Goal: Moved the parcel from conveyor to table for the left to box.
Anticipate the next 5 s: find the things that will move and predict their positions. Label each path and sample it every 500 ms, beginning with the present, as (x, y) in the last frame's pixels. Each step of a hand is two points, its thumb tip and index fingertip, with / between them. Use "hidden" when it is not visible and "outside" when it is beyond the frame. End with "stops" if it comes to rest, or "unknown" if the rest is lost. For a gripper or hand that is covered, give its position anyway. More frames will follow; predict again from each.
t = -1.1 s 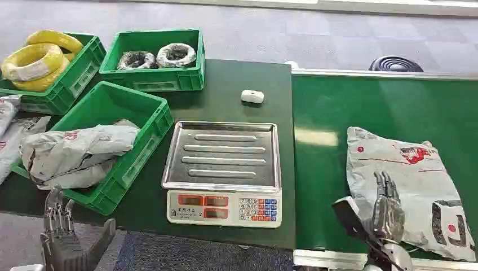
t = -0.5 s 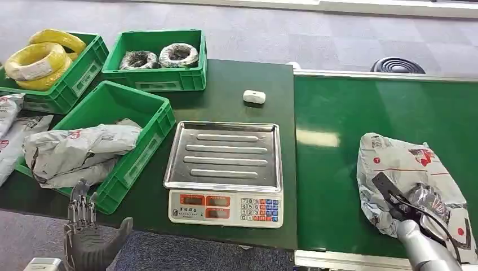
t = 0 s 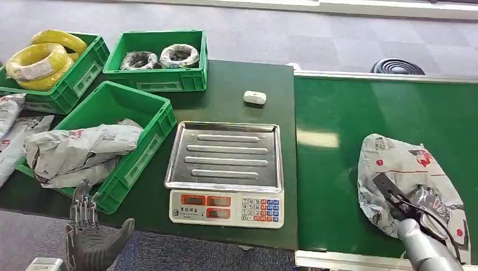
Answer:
white plastic parcel with red print: (412, 195) (406, 142) (306, 142) (207, 141) (197, 147) (210, 151) (219, 151) (224, 140) (156, 102) (86, 75) (81, 111)
left robot hand: (130, 220)/(85, 180) (125, 216)/(74, 177) (123, 208)/(72, 167) (122, 199)/(71, 157) (109, 190)/(47, 145) (144, 173)/(95, 124) (218, 160)/(213, 113) (226, 148)/(224, 114) (177, 101)/(162, 76) (125, 66)/(99, 48) (111, 99)/(86, 80)
right robot hand: (396, 201)/(416, 188) (411, 161)/(429, 148) (323, 147)/(332, 130) (236, 134)/(235, 112) (217, 135)/(211, 105) (233, 135)/(244, 83) (265, 129)/(313, 66) (302, 128)/(368, 62) (311, 135)/(380, 77) (312, 141)/(378, 92) (309, 140)/(370, 90)

